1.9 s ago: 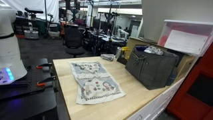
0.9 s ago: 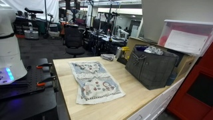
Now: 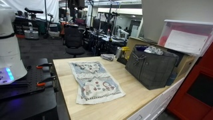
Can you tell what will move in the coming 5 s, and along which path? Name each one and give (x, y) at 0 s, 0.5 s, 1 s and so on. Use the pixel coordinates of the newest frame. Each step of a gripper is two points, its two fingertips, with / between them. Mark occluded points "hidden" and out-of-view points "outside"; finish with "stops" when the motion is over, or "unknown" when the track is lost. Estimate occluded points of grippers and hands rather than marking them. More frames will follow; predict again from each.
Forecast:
gripper: (80, 18)/(73, 17) (87, 29)/(82, 28) (92, 35)/(87, 34) (92, 36)/(87, 34) (94, 43)/(90, 41) (96, 52)/(92, 49) (97, 59)/(92, 56) (92, 58)/(87, 55) (83, 58)/(77, 56) (80, 59)/(74, 57) (76, 59)/(70, 57)

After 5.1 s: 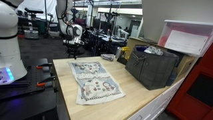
snowman print towel: (96, 82) (96, 82) (96, 82) (96, 82) (96, 82) (97, 83) (98, 84) (99, 85) (99, 87) (98, 89) (98, 90)
gripper: (75, 59)/(69, 57) (75, 63)/(69, 61) (75, 63)/(72, 62) (74, 63)/(74, 62) (83, 60)/(83, 60) (94, 59)/(94, 59) (101, 61)/(100, 61) (103, 65)/(102, 65) (100, 71)/(100, 71) (93, 78)/(93, 78) (86, 84)/(87, 84)

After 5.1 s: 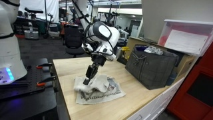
gripper: (86, 85)/(86, 84) (89, 75)/(91, 76) (96, 61)/(96, 60) (100, 65)/(97, 62) (99, 66)/(97, 63) (104, 78)/(101, 73) (107, 84)/(102, 77) (108, 88)/(103, 81) (110, 89)/(106, 85) (109, 88)/(108, 87) (114, 83)/(114, 83)

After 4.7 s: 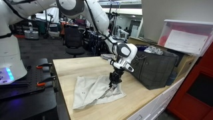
snowman print towel: (97, 91) (99, 91) (102, 90) (103, 90) (103, 90) (103, 90) (103, 90) (103, 90) stops
gripper: (110, 87)/(109, 87) (115, 81)/(115, 80) (116, 78)/(115, 77) (116, 80)/(114, 78) (116, 84)/(110, 79) (117, 85)/(112, 79) (116, 87)/(113, 85) (116, 86)/(116, 86) (122, 81)/(122, 81) (127, 81)/(127, 81) (129, 85)/(129, 84)

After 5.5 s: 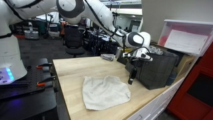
snowman print towel: (105, 92) (105, 92) (105, 92) (105, 92) (106, 91) (107, 89) (106, 86) (106, 81) (105, 77) stops
gripper: (130, 84)/(129, 83) (122, 76)/(121, 73) (112, 75)/(111, 71) (114, 79)/(112, 76) (114, 81)/(113, 79) (115, 76)/(115, 76) (111, 67)/(110, 67) (106, 60)/(105, 60) (106, 60)/(102, 58) (98, 69)/(92, 65) (88, 75)/(83, 71)

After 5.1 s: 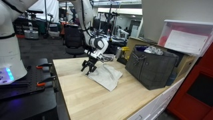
snowman print towel: (105, 76) (106, 76) (106, 76) (103, 76) (101, 75) (99, 75) (97, 75) stops
gripper: (87, 75)/(82, 71) (87, 75)/(86, 75) (93, 77)/(92, 77) (86, 71)/(86, 70) (79, 62)/(79, 62) (80, 60)/(76, 58) (89, 59)/(86, 54) (91, 58)/(87, 54) (92, 59)/(88, 54) (101, 60)/(95, 56) (108, 58)/(102, 55)

